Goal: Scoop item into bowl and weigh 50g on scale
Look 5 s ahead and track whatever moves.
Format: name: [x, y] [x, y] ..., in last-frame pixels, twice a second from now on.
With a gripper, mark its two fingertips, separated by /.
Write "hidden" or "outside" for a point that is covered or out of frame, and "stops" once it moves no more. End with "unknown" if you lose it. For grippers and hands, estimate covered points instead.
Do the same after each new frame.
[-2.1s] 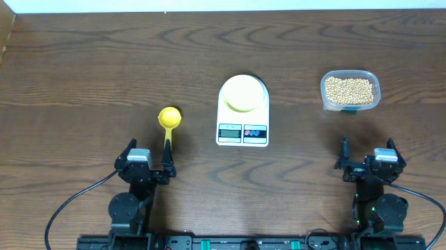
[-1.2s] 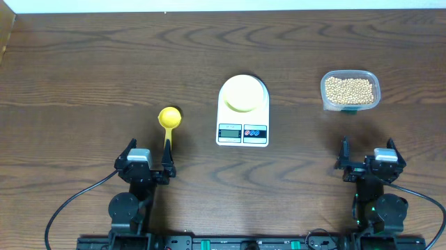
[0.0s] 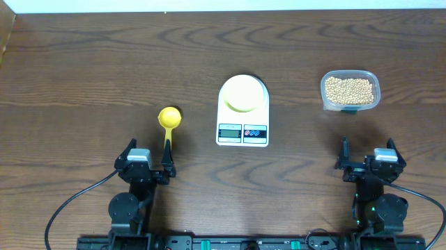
robot's left gripper: [137, 139]/[168, 141] [137, 139]/[168, 141] [137, 139]/[168, 141] [137, 139]/[168, 141] [137, 139]/[168, 141] [137, 139]/[168, 141] [137, 139]/[168, 141] [139, 143]/[169, 144] [139, 131]/[169, 130] stops

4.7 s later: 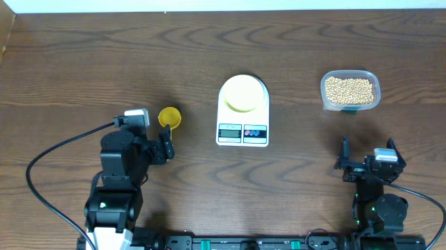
robot's left gripper: [137, 128]/[168, 127] [137, 130]/[168, 128] [133, 128]/[164, 125] [127, 134]/[157, 129] [127, 126]/[157, 121] [127, 114]/[157, 110] [137, 118]/[164, 118] [138, 112]/[165, 113] [137, 108]/[164, 110] stops

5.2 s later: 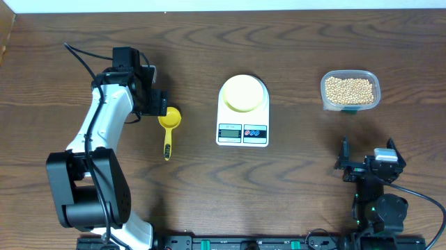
yellow measuring scoop: [169, 128] [169, 128] [169, 128] [169, 128] [169, 128] [169, 128] [170, 128] [170, 127] [171, 125] [171, 125] [168, 116]
robot's left gripper: [136, 105]/[163, 107] [138, 109]/[164, 111] [138, 109]/[164, 112] [141, 114]/[166, 118] [141, 113]/[166, 117] [142, 115]/[167, 119] [147, 116]/[163, 118] [151, 116]/[159, 117] [154, 116]/[155, 117] [154, 117]/[155, 117] [149, 107]/[151, 108]

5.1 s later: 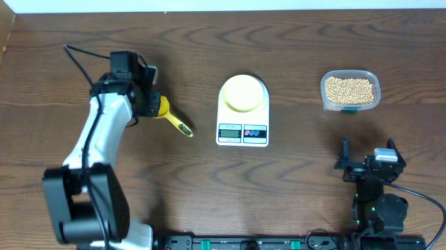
yellow measuring scoop: [167, 114] [164, 103] [167, 102] [167, 102] [167, 102] [167, 103] [167, 103] [167, 103] [167, 103] [167, 102] [174, 87]
robot's left gripper: [148, 104]/[149, 104] [141, 93]/[142, 93] [145, 92]/[146, 93] [145, 92]/[146, 93] [145, 93]/[146, 93] [145, 94]/[146, 94] [145, 94]/[146, 94] [145, 94]/[146, 94] [145, 94]/[146, 94] [145, 94]/[146, 94] [152, 78]/[153, 78]

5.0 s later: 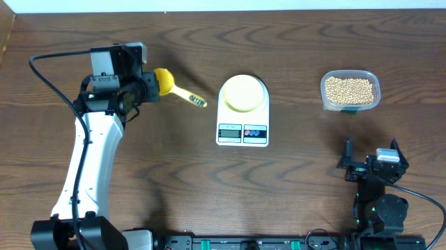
yellow measuring scoop: [174, 87] [170, 56] [167, 41] [166, 39] [167, 40] [169, 42] [181, 41] [187, 41] [198, 42] [208, 43] [218, 44]
robot's left gripper: [152, 78]/[153, 78] [148, 51]/[150, 51] [145, 36]/[146, 36] [144, 35]/[145, 35] [144, 37]/[146, 36] [145, 39]/[146, 38] [162, 34]/[164, 33] [165, 36]/[166, 36] [177, 37]/[178, 37] [191, 40]/[192, 40] [199, 43]/[200, 42]
robot's right gripper: [349, 137]/[391, 141] [349, 134]/[392, 137] [360, 127]/[406, 132] [355, 101]/[402, 101] [325, 59]/[362, 51] [303, 58]/[327, 48] [307, 40]/[328, 42] [294, 39]/[313, 45] [266, 49]/[285, 53] [252, 54]/[270, 54] [245, 63]/[259, 53]

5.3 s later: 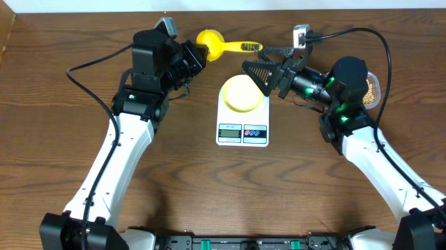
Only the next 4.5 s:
yellow measuring scoop: [224, 45] [234, 54] [239, 56] [240, 56] [241, 56] [249, 47] [274, 32] [310, 15] [324, 9] [321, 12]
robot's left gripper: [205, 48]/[206, 47] [213, 51]/[214, 50] [220, 53]/[221, 53] [220, 54]/[221, 53] [218, 54]/[224, 52] [208, 57]/[233, 49] [200, 54]/[226, 49] [199, 55]/[227, 57] [194, 54]/[223, 63] [192, 64]/[221, 74]
robot's right gripper: [245, 65]/[258, 53] [245, 64]/[259, 52] [250, 59]/[258, 53] [253, 57]/[256, 55] [255, 55]/[255, 55] [258, 52]/[258, 52] [290, 29]/[290, 29] [324, 13]/[324, 13] [328, 15]/[328, 15] [324, 19]/[324, 19]

